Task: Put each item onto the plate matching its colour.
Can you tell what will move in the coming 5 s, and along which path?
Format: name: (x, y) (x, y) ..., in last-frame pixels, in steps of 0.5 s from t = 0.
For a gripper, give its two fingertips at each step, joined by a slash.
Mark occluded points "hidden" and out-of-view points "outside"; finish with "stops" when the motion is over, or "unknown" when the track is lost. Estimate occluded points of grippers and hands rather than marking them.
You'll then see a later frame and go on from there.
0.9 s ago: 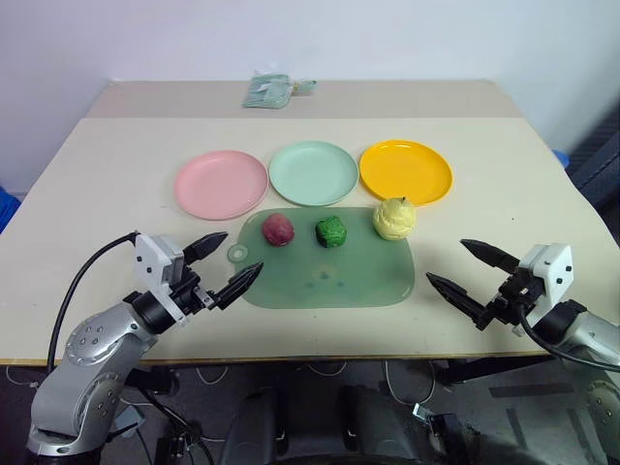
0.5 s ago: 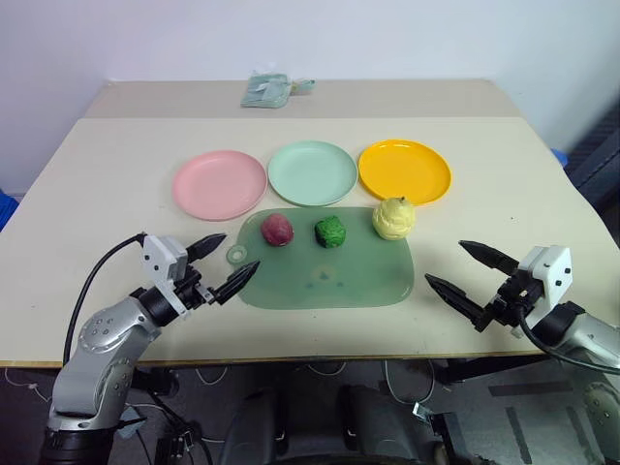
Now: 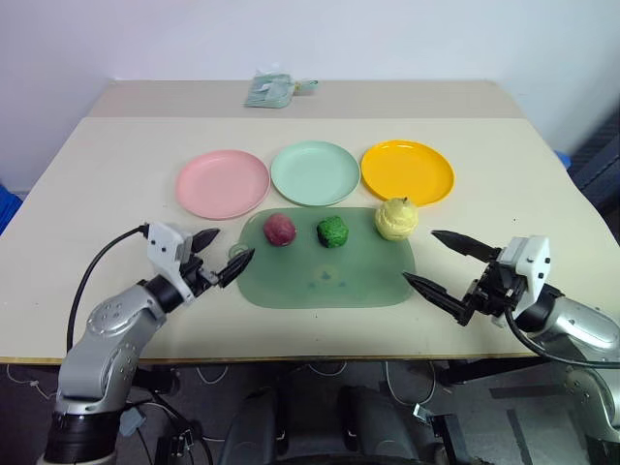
dark red round vegetable: (278, 230) (279, 229) (283, 224) (287, 221) (281, 218) (270, 208) (233, 175) (260, 183) (260, 185) (260, 185) hidden
green broccoli piece: (331, 232) (332, 232) (334, 232) (337, 232) (338, 232) (339, 232) (341, 232) (341, 231) (342, 231) (336, 181) hidden
pale yellow pear: (394, 219) (395, 219) (396, 220) (400, 220) stops
left gripper: (220, 229)/(255, 249) (256, 217)/(287, 232) (271, 209)/(291, 217) (270, 203)/(298, 212) (265, 207)/(301, 221) (258, 199)/(290, 208) (229, 176)/(263, 169) (287, 188)/(319, 201) (330, 210)/(356, 235) (327, 169)/(356, 181) (328, 140)/(362, 149)
right gripper: (431, 232)/(402, 272) (411, 224)/(387, 269) (409, 219)/(382, 264) (409, 216)/(381, 259) (412, 215)/(383, 257) (412, 214)/(383, 255) (408, 210)/(379, 252) (409, 214)/(379, 254) (412, 222)/(379, 262) (420, 227)/(385, 266) (421, 217)/(384, 256)

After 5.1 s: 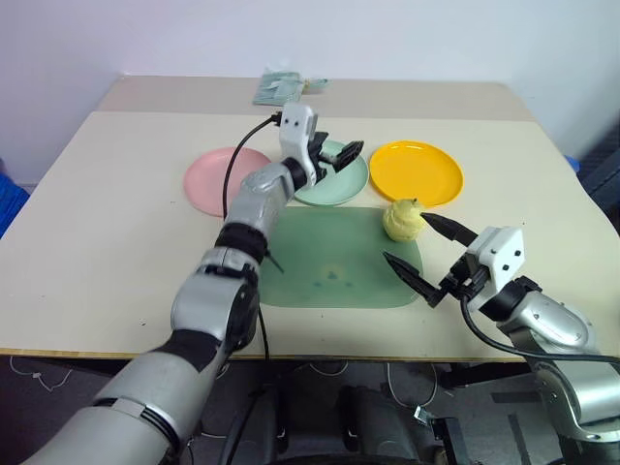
dark red round vegetable: hidden (255, 187) (252, 187) (252, 187) (252, 187) (252, 187) (251, 187) (245, 188) (242, 188) (244, 188) (250, 187)
pale yellow pear: (404, 221) (404, 221) (406, 210) (401, 200) (379, 198) (361, 202) (358, 202) (359, 195) (402, 145) (432, 160) (414, 180)
left gripper: (328, 133)/(363, 141) (257, 236)/(275, 275) (255, 276)/(269, 334) (263, 264)/(280, 324) (269, 265)/(286, 323) (266, 270)/(282, 328) (271, 270)/(290, 328) (271, 271)/(292, 328) (272, 266)/(296, 320) (255, 244)/(286, 289) (222, 216)/(259, 248)
right gripper: (420, 213)/(383, 252) (412, 196)/(378, 226) (412, 182)/(378, 210) (413, 183)/(381, 211) (407, 188)/(376, 215) (380, 189)/(351, 212) (374, 193)/(345, 212) (375, 187)/(347, 204) (412, 139)/(381, 151) (431, 149)/(400, 161) (433, 182)/(401, 207)

